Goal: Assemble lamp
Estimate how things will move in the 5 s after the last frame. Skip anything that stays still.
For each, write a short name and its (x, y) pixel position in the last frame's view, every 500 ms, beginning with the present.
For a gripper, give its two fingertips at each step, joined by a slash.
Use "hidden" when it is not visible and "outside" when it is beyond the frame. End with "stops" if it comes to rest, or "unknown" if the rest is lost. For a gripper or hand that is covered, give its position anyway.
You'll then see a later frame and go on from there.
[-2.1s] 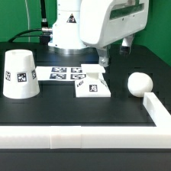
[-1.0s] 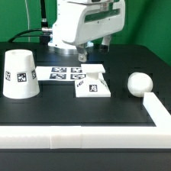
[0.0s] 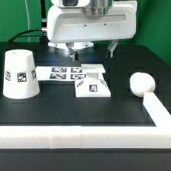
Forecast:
white square lamp base: (92, 83) (92, 83) (92, 83) (92, 83) (94, 85) (98, 89) (105, 95) (122, 107) (130, 112) (138, 117) (138, 117)
gripper: (77, 59)/(106, 57) (76, 63)/(105, 62) (77, 69)/(104, 67) (78, 73)/(105, 71) (81, 73)/(102, 71) (82, 73)/(103, 72) (93, 84)/(116, 82) (113, 97)/(140, 95) (120, 102)/(148, 99) (124, 105)/(152, 102) (122, 105)/(155, 103)

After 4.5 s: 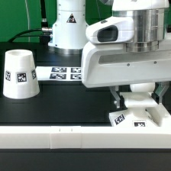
white lamp bulb: (142, 84) (142, 84) (142, 84) (142, 84) (142, 84) (142, 84) (142, 84) (142, 84) (141, 84) (140, 83) (139, 79)
gripper: (124, 105)/(152, 102) (122, 105)/(155, 103) (116, 100)/(153, 96) (125, 72)/(158, 70) (128, 71)/(160, 69) (129, 72)/(159, 70) (126, 72)/(156, 70) (125, 77)/(153, 75) (128, 83)/(155, 81) (124, 87)/(151, 85) (126, 87)/(148, 86)

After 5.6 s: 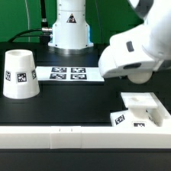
white lamp bulb: (139, 71) (132, 51) (131, 50) (132, 46) (132, 41) (135, 41) (138, 42) (140, 47) (143, 57) (145, 65) (143, 71)
gripper: (125, 76)/(148, 72) (118, 59)/(142, 52) (117, 58)/(142, 52) (117, 52)/(144, 47) (115, 45)/(144, 43) (118, 41)/(147, 40) (128, 41)/(154, 41) (124, 47)/(150, 49) (136, 54)/(159, 54) (134, 63)/(157, 62) (132, 70)/(155, 69)

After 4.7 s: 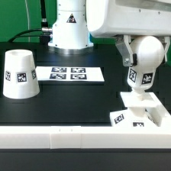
white lamp bulb: (144, 67) (142, 74) (141, 75) (137, 73) (137, 73) (137, 73) (140, 74) stops
gripper: (133, 65)/(156, 64) (131, 72)/(154, 70) (130, 72)/(153, 71) (129, 64)/(157, 63) (128, 50)/(156, 51) (129, 55)/(156, 53) (129, 61)/(154, 55) (125, 65)/(151, 59) (129, 64)/(150, 59) (126, 63)/(155, 59) (124, 61)/(157, 61)

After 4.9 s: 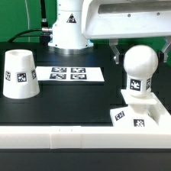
gripper: (124, 62)/(156, 60) (126, 61)/(157, 63) (131, 60)/(154, 65) (133, 60)/(154, 65) (127, 60)/(162, 64) (124, 64)/(164, 62) (123, 65)/(161, 61) (131, 65)/(159, 59) (134, 67)/(151, 59) (142, 70)/(142, 61) (148, 74)/(134, 64)

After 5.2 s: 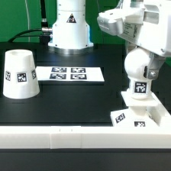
gripper: (148, 75)/(132, 66) (146, 75)/(132, 66) (139, 75)/(136, 66) (130, 74)/(145, 67) (127, 73)/(151, 68) (125, 72)/(154, 69) (124, 71)/(156, 71) (126, 70)/(157, 73) (133, 69)/(155, 75) (134, 69)/(156, 76) (128, 67)/(164, 72)

